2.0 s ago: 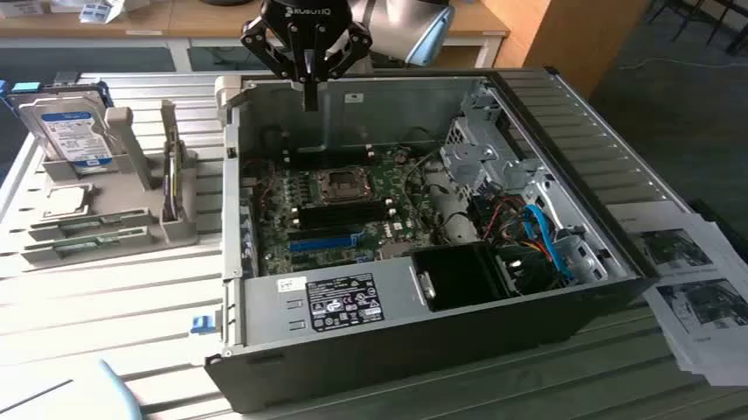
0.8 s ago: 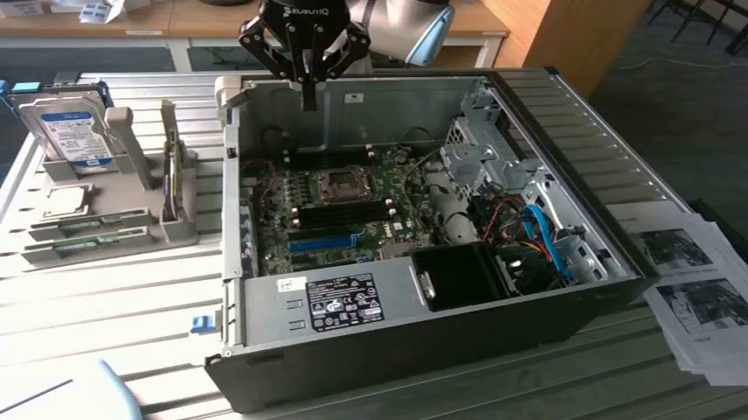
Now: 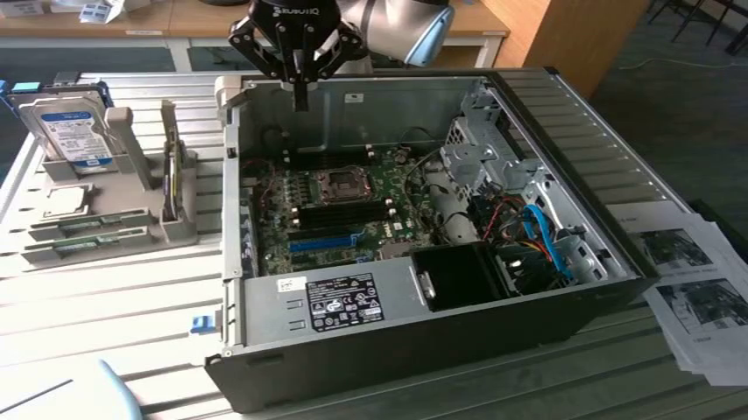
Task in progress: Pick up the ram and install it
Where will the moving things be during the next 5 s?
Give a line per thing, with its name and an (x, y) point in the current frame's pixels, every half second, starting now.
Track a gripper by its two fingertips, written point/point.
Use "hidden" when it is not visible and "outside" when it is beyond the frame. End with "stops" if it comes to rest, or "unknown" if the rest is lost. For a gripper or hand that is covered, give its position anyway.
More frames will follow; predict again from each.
black Robotiq gripper: (299, 110)/(305, 110) (292, 110)/(298, 110) (285, 111)/(291, 111) (280, 111)/(286, 111) (275, 112)/(281, 112) (270, 112)/(275, 112) (265, 112)/(271, 112) (262, 112)/(268, 112) (261, 112)/(267, 112) (254, 112)/(260, 112) (245, 113)/(251, 113)

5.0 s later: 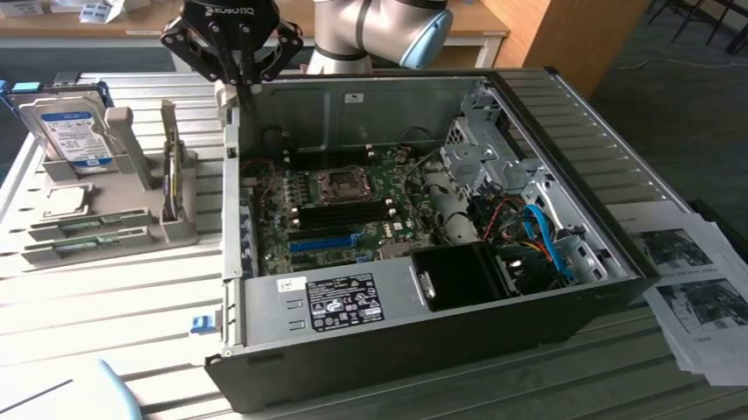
black Robotiq gripper: (245, 113)/(251, 113) (238, 113)/(244, 113) (231, 113)/(236, 113) (222, 114)/(228, 114) (214, 114)/(220, 114) (206, 115)/(212, 115) (198, 116)/(205, 116) (190, 117)/(197, 117) (183, 117)/(190, 117) (174, 117)/(181, 117) (164, 118)/(171, 118)

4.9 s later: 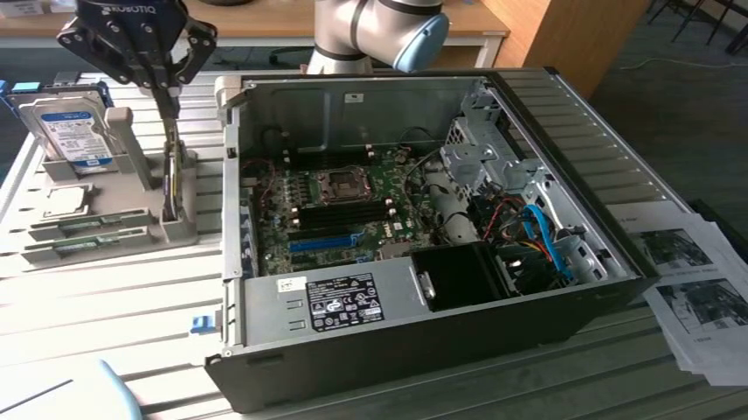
black Robotiq gripper: (166, 118)/(173, 118) (155, 118)/(162, 118) (145, 119)/(152, 119) (134, 119)/(141, 119) (124, 120)/(131, 120) (112, 120)/(119, 120) (101, 121)/(108, 121) (91, 121)/(98, 121) (81, 122)/(88, 122) (69, 123)/(76, 123) (57, 123)/(64, 123)

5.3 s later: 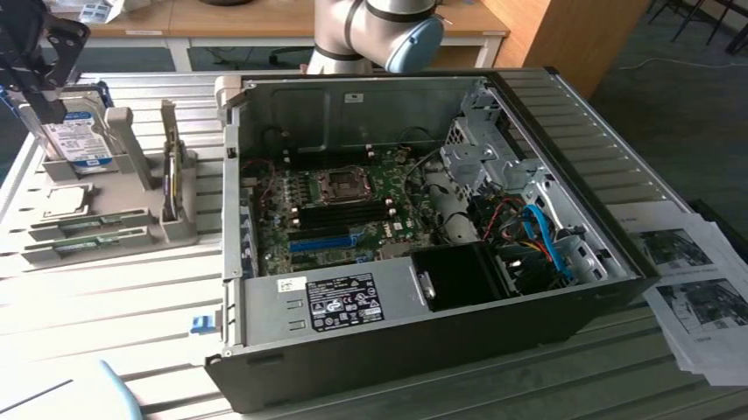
black Robotiq gripper: (50, 123)/(57, 123) (41, 124)/(48, 124) (28, 124)/(35, 124) stops

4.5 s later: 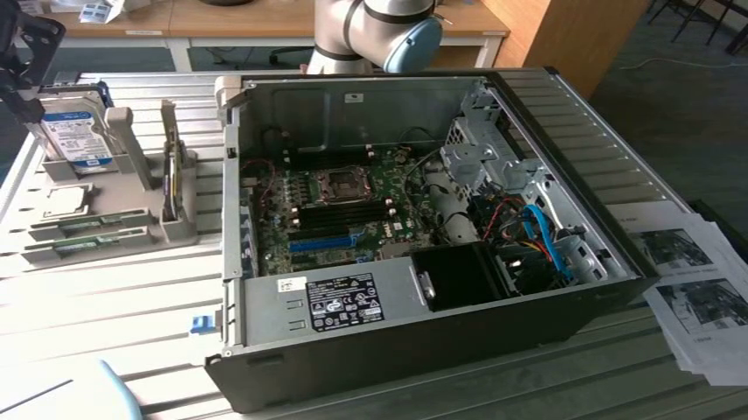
black Robotiq gripper: (29, 121)/(36, 121) (31, 119)/(38, 119) (32, 116)/(39, 116) (35, 114)/(42, 114) (37, 111)/(44, 111) (39, 110)/(46, 110) stops

